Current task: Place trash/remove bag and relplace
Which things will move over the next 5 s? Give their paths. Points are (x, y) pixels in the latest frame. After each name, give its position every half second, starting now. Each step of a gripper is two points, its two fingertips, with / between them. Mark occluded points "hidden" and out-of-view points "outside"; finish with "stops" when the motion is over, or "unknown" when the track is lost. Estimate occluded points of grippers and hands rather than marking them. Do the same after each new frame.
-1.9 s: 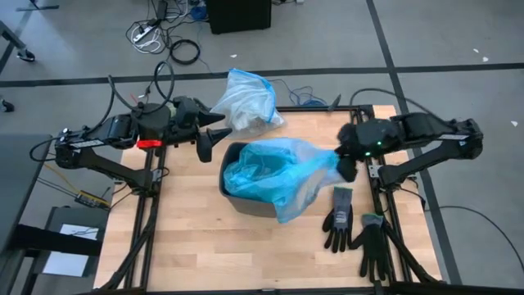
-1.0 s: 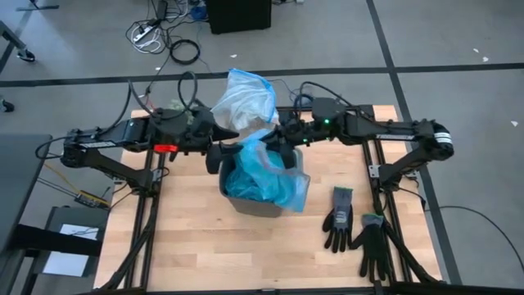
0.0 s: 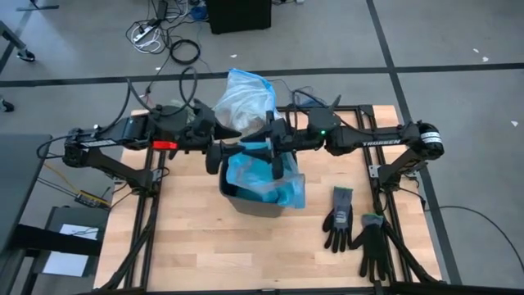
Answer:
robot's left gripper: (242, 134)/(246, 148) (246, 138)/(249, 152) (260, 143)/(261, 160) (256, 144)/(258, 161) (251, 144)/(252, 145) (234, 132)/(234, 132) (229, 128)/(229, 128) (225, 131)/(225, 131) (226, 139)/(226, 139) (222, 134)/(223, 134) (226, 159)/(226, 159)
robot's right gripper: (242, 151)/(241, 141) (252, 136)/(254, 122) (274, 128)/(277, 115) (284, 129)/(287, 117) (284, 128)/(287, 117) (282, 134)/(285, 124) (267, 155)/(270, 138) (270, 152)/(273, 142) (279, 142)/(279, 141) (285, 142)/(285, 142) (286, 154)/(286, 154)

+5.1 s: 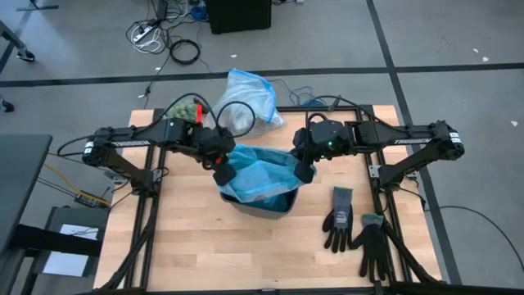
blue plastic trash bag: (261, 175) (263, 176) (266, 177) (268, 178) (270, 179) (272, 181) (272, 181) (275, 182) (276, 184) stops
gray trash bin: (260, 182) (265, 185) (269, 187) (271, 188) (274, 189) stops
robot's left gripper: (228, 162)/(228, 162) (227, 173)/(227, 173) (233, 173)/(233, 173) (238, 166)/(238, 167) (236, 169)/(240, 174) (213, 157)/(217, 164) (240, 175)/(240, 184) (246, 192)/(246, 202) (251, 194)/(251, 203) (252, 190)/(250, 200) (248, 196)/(246, 205)
robot's right gripper: (286, 154)/(286, 154) (288, 150)/(291, 141) (300, 152)/(302, 139) (298, 182)/(295, 170) (299, 197)/(294, 185) (283, 194)/(283, 193) (280, 207)/(280, 207) (286, 220)/(286, 220) (290, 224)/(290, 224) stops

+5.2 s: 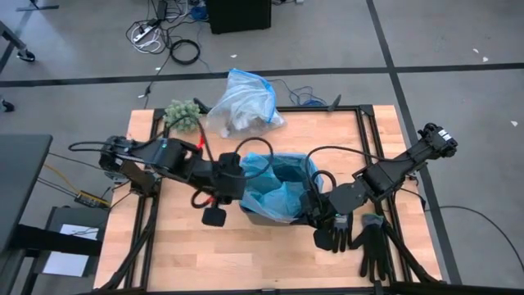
blue plastic trash bag: (278, 185) (278, 184) (278, 184) (276, 184) (270, 191) (263, 198) (257, 201) (254, 195) (254, 188) (266, 180) (269, 179)
gray trash bin: (278, 189) (278, 189) (278, 189) (277, 189) (271, 194) (264, 199) (259, 200) (256, 196) (258, 190) (267, 183) (270, 181)
robot's left gripper: (242, 198)/(241, 200) (244, 191)/(243, 195) (247, 188)/(240, 206) (237, 205)/(237, 205) (236, 222)/(236, 222) (240, 239)/(240, 239) (243, 246)/(243, 247) (241, 242)/(241, 243) (246, 233)/(246, 233) (260, 218)/(260, 222) (257, 226)/(256, 233)
robot's right gripper: (291, 225)/(291, 225) (289, 222)/(289, 222) (289, 222)/(289, 222) (289, 222)/(289, 222) (290, 221)/(290, 221) (290, 222)/(290, 222) (285, 221)/(285, 221) (284, 212)/(284, 212) (290, 212)/(290, 212) (302, 212)/(300, 206) (306, 213)/(305, 202)

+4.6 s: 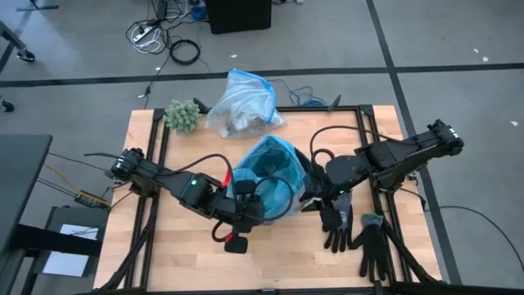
blue plastic trash bag: (269, 179) (270, 179) (271, 179) (271, 179) (271, 179) (271, 176) (275, 175) (277, 174) (282, 169) (286, 168) (287, 168)
gray trash bin: (269, 181) (270, 181) (271, 181) (271, 181) (271, 181) (271, 180) (274, 179) (276, 178) (282, 175) (285, 173) (286, 174)
robot's left gripper: (259, 218)/(259, 224) (258, 226)/(257, 232) (266, 198)/(266, 206) (268, 154)/(269, 162) (285, 143)/(284, 150) (289, 127)/(289, 130) (291, 132)/(291, 134) (288, 132)/(288, 134) (284, 123)/(284, 125) (283, 121)/(283, 123) (283, 110)/(283, 112)
robot's right gripper: (302, 212)/(300, 204) (310, 212)/(309, 201) (313, 201)/(312, 190) (314, 184)/(316, 174) (310, 183)/(313, 176) (312, 178)/(312, 178) (318, 171)/(318, 171) (322, 167)/(322, 167) (322, 164)/(323, 161) (328, 161)/(334, 156) (325, 172)/(328, 168)

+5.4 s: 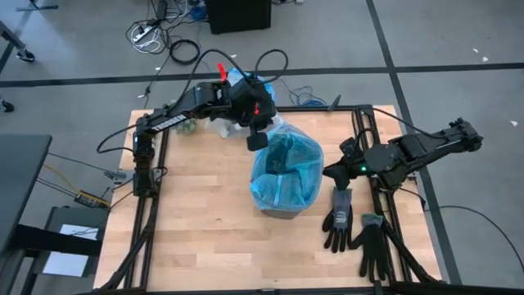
robot's left gripper: (272, 122)/(272, 123) (273, 128)/(273, 130) (269, 127)/(270, 133) (270, 129)/(272, 141) (266, 126)/(266, 127) (264, 122)/(264, 122) (264, 125)/(264, 125) (263, 124)/(263, 125) (258, 134)/(258, 134) (258, 134)/(259, 134) (258, 139)/(258, 139)
robot's right gripper: (321, 173)/(324, 170) (322, 165)/(323, 163) (322, 165)/(324, 162) (323, 165)/(324, 163) (321, 166)/(322, 165) (325, 160)/(326, 158) (318, 159)/(321, 155) (315, 159)/(316, 157) (312, 161)/(312, 161) (315, 162)/(315, 162) (310, 167)/(310, 167)

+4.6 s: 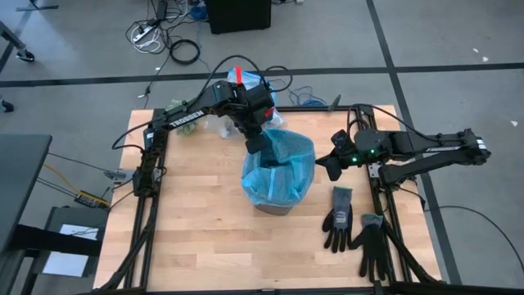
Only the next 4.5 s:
blue plastic trash bag: (278, 166) (278, 169) (275, 171) (271, 168) (259, 151) (238, 142) (225, 147) (230, 154) (249, 161) (237, 167)
gray trash bin: (278, 171) (278, 173) (275, 174) (271, 172) (260, 153) (242, 141) (233, 143) (236, 148) (246, 150) (239, 154)
robot's left gripper: (258, 135)/(258, 135) (259, 140)/(259, 141) (258, 141)/(259, 142) (250, 132)/(250, 132) (255, 110)/(255, 111) (240, 104)/(240, 104) (240, 114)/(241, 114) (241, 132)/(241, 132) (241, 129)/(241, 130) (244, 142)/(244, 142)
robot's right gripper: (315, 162)/(315, 162) (309, 168)/(309, 168) (305, 168)/(305, 168) (313, 167)/(314, 166) (314, 155)/(315, 152) (315, 149)/(316, 146) (315, 146)/(316, 144) (312, 140)/(313, 138) (304, 142)/(305, 140) (303, 138)/(304, 136)

